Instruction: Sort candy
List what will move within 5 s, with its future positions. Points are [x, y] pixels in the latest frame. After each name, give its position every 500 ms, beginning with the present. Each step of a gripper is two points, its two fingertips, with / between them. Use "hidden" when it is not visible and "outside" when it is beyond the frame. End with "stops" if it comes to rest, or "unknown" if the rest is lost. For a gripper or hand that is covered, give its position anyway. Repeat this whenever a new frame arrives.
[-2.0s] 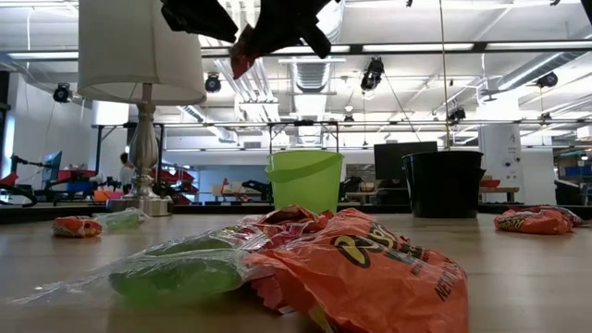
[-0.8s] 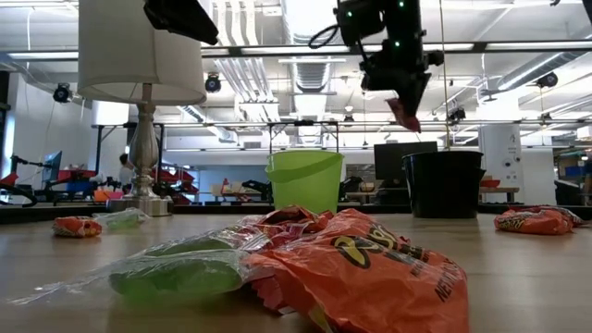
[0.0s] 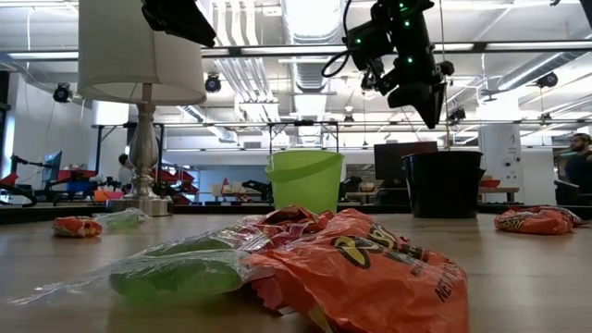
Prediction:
robot's left gripper: [214, 45]/[215, 38] [211, 48]/[212, 42] [208, 51]/[209, 45] [207, 52]/[208, 46] [207, 52]/[208, 46] [207, 52]/[208, 46] [207, 52]/[208, 46] [211, 64]/[213, 58] stops
robot's right gripper: [435, 126]/[437, 123] [433, 129]/[437, 126] [429, 118]/[435, 117] [444, 103]/[452, 102] [480, 83]/[491, 83] [570, 87]/[584, 86] outside outside outside outside outside

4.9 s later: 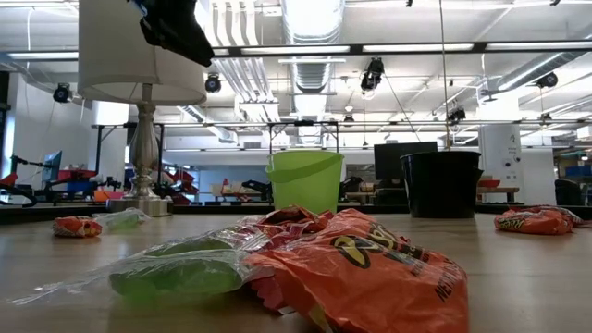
orange Reese's packet: hidden hidden [569, 178] [482, 163] [388, 144] [353, 138] [335, 138] [313, 129] [309, 122] hidden hidden
robot's left gripper: [211, 65]/[213, 58] [209, 67]/[211, 60] [192, 79]/[196, 72] [186, 80]/[189, 73] [187, 80]/[188, 74] [190, 81]/[192, 78] [186, 80]/[189, 81] [180, 83]/[183, 86] [190, 82]/[196, 84] stops
robot's right gripper: outside outside outside [497, 174]/[498, 174] [388, 145]/[389, 146] [349, 138]/[350, 139] [340, 141]/[341, 141] [318, 132]/[319, 133] [311, 119]/[312, 119] [318, 130]/[319, 130] [314, 125]/[321, 130]

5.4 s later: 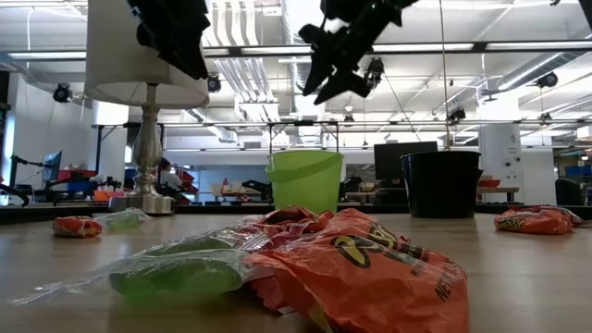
orange Reese's packet: [290, 220] [290, 220] [290, 220] [290, 220] [290, 220] [291, 219] [294, 217] [292, 200] [287, 163] [286, 137] [287, 121]
robot's left gripper: [200, 79]/[207, 79] [228, 95]/[231, 88] [243, 120]/[242, 109] [264, 139]/[268, 127] [280, 182]/[285, 171] [279, 218]/[283, 211] [276, 239]/[282, 236] [267, 225]/[268, 224] [279, 160]/[279, 159] [285, 122]/[285, 121] [283, 131]/[284, 131]
robot's right gripper: [307, 94]/[315, 102] [304, 69]/[312, 77] [317, 59]/[326, 65] [331, 62]/[339, 68] [339, 61]/[345, 66] [343, 57]/[349, 63] [345, 51]/[351, 57] [346, 49]/[352, 55] [350, 52]/[356, 57] [371, 59]/[376, 63] [380, 66]/[387, 70]

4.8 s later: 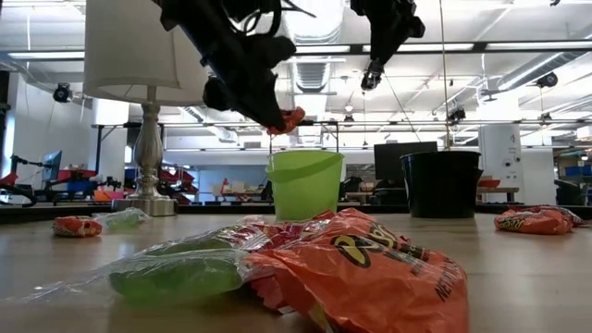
orange Reese's packet: [285, 121] [290, 120] [304, 97] [306, 113] [303, 126] hidden hidden hidden hidden hidden hidden
robot's left gripper: [281, 130]/[282, 130] [288, 127]/[289, 127] [305, 104]/[306, 104] [304, 119]/[304, 119] [302, 137]/[302, 137] [300, 141]/[306, 139] [301, 106]/[305, 105] [290, 101]/[292, 99] [275, 56]/[276, 52] [268, 49]/[269, 45] [261, 41]/[262, 36]
robot's right gripper: [376, 60]/[382, 64] [389, 82]/[396, 85] [397, 95]/[404, 96] [391, 94]/[400, 97] [391, 94]/[399, 96] [393, 91]/[402, 94] [414, 73]/[424, 76] [465, 105]/[476, 103] [477, 142]/[491, 144] [480, 154]/[493, 154] [474, 165]/[492, 163]

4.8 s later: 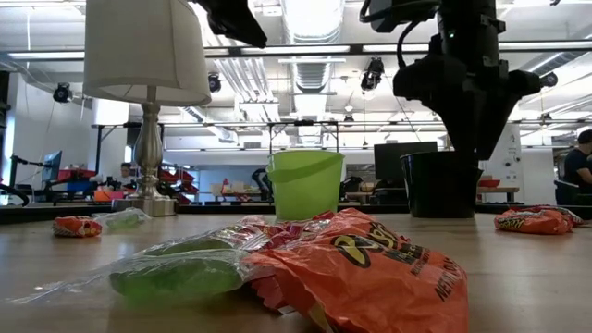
orange Reese's packet: [533, 221] [533, 221] [533, 221] [505, 212] [477, 203] [441, 188] [374, 149] [318, 117] hidden hidden hidden
robot's left gripper: [264, 46]/[265, 41] [258, 40]/[259, 36] [258, 40]/[259, 36] [258, 41]/[258, 36] [257, 41]/[258, 36] [247, 39]/[248, 35] [247, 39]/[247, 36] [246, 40]/[246, 36] [246, 40]/[247, 36] [235, 45]/[233, 39] [224, 39]/[218, 30]
robot's right gripper: [468, 159]/[483, 158] [497, 187]/[518, 185] [506, 205]/[527, 203] [508, 228]/[530, 226] [516, 234]/[520, 233] [427, 186]/[429, 186] [340, 131]/[341, 131] [314, 118]/[315, 118] [304, 110]/[312, 114] [322, 95]/[330, 100] [324, 73]/[332, 80]

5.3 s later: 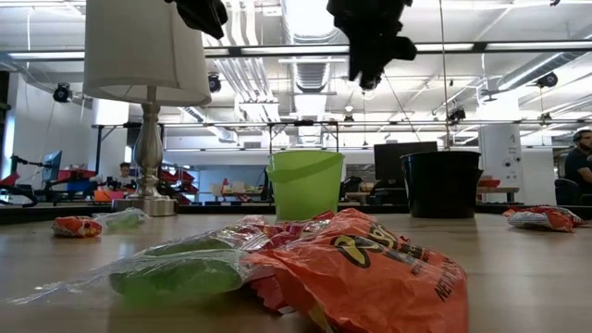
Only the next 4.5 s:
green candy in clear wrapper: [192, 253] [192, 253] [192, 253] [192, 253] [192, 253] [192, 253] [192, 253] [195, 257] [170, 245] [157, 169]
green candy in clear wrapper: [168, 277] [168, 277] [168, 277] [168, 277] [168, 277] [168, 277] [168, 277] [156, 290] stops
orange Reese's packet: [366, 274] [366, 274] [366, 274] [366, 274] [366, 274] [366, 274] [366, 274] [376, 274] [395, 274] [397, 274]
red Skittles packet: [239, 242] [239, 242] [239, 242] [239, 242] [239, 242] [239, 242] [239, 242] [252, 240] [226, 243] [210, 245]
robot's left gripper: [221, 35]/[214, 24] [246, 60]/[241, 47] [238, 68]/[229, 51] [184, 147]/[167, 132] [201, 136]/[185, 117] [194, 170]/[171, 153] [191, 236]/[165, 228] [190, 282]/[167, 282] [164, 281]/[164, 281] [162, 162]/[162, 162]
robot's right gripper: [354, 81]/[363, 85] [386, 71]/[391, 76] [395, 58]/[400, 64] [412, 49]/[416, 56] [415, 45]/[420, 52] [450, 43]/[453, 47] [450, 40]/[454, 45] [454, 36]/[457, 42] [457, 34]/[460, 40] [450, 35]/[454, 40]

